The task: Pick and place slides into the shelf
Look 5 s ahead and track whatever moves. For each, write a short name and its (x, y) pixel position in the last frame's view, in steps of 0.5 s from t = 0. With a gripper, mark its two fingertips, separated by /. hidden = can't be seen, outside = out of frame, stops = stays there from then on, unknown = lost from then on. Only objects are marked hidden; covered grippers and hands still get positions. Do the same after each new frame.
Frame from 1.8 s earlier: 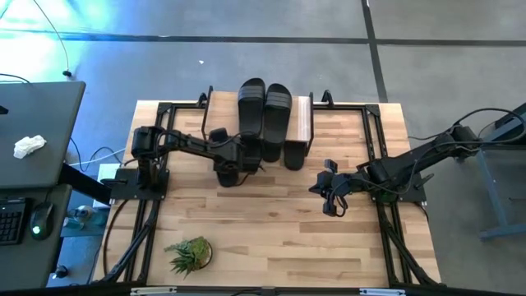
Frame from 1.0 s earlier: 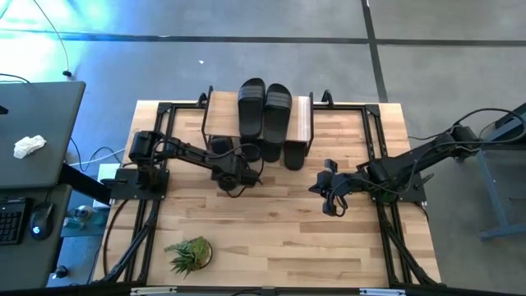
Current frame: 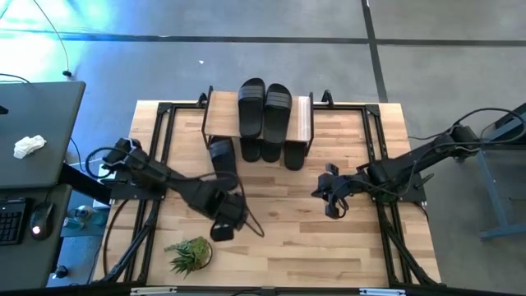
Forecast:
black slide sandal: (224, 163) (224, 163) (224, 161) (224, 153) (224, 141) stops
robot's left gripper: (230, 209)/(230, 214) (233, 209)/(233, 210) (226, 196)/(227, 196) (226, 185)/(226, 185) (224, 168)/(224, 168) (235, 180)/(235, 180) (251, 198)/(251, 198) (249, 198)/(249, 198) (247, 193)/(247, 193) (246, 192)/(246, 192) (245, 181)/(245, 181)
robot's right gripper: (311, 196)/(311, 196) (311, 195)/(311, 195) (310, 191)/(310, 191) (307, 194)/(307, 194) (307, 194)/(307, 194) (305, 180)/(305, 180) (306, 175)/(306, 175) (299, 173)/(299, 173) (293, 169)/(293, 169) (294, 166)/(294, 166) (289, 166)/(289, 166)

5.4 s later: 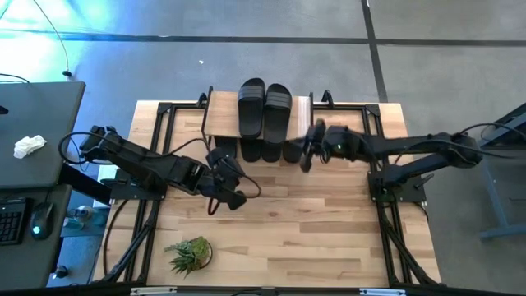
robot's left gripper: (245, 175)/(245, 175) (246, 183)/(246, 183) (247, 187)/(247, 187) (247, 187)/(247, 187) (247, 187)/(247, 187) (247, 187)/(247, 187) (247, 187)/(247, 187) (247, 188)/(247, 188) (253, 188)/(253, 188) (238, 152)/(238, 152) (214, 157)/(214, 157)
robot's right gripper: (289, 143)/(289, 143) (286, 121)/(286, 121) (287, 113)/(287, 113) (286, 110)/(286, 110) (281, 116)/(281, 116) (293, 144)/(293, 144) (287, 147)/(287, 147) (282, 144)/(282, 144) (284, 145)/(284, 145) (331, 133)/(331, 133) (335, 160)/(335, 160)

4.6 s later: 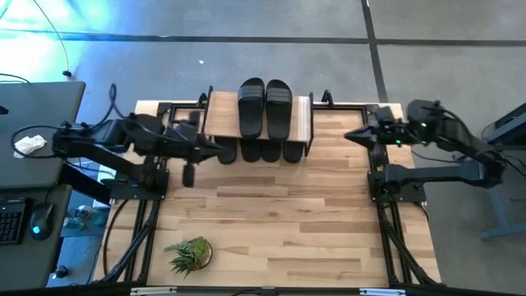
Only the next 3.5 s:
robot's left gripper: (229, 150)/(229, 151) (211, 157)/(211, 157) (167, 136)/(167, 137) (152, 132)/(152, 132) (147, 131)/(147, 131) (179, 152)/(179, 152) (195, 163)/(195, 163) (206, 172)/(206, 172)
robot's right gripper: (341, 136)/(341, 136) (334, 161)/(334, 161) (367, 141)/(367, 141) (372, 137)/(372, 137) (382, 135)/(382, 135) (359, 146)/(359, 146) (348, 151)/(348, 151) (335, 160)/(335, 160)

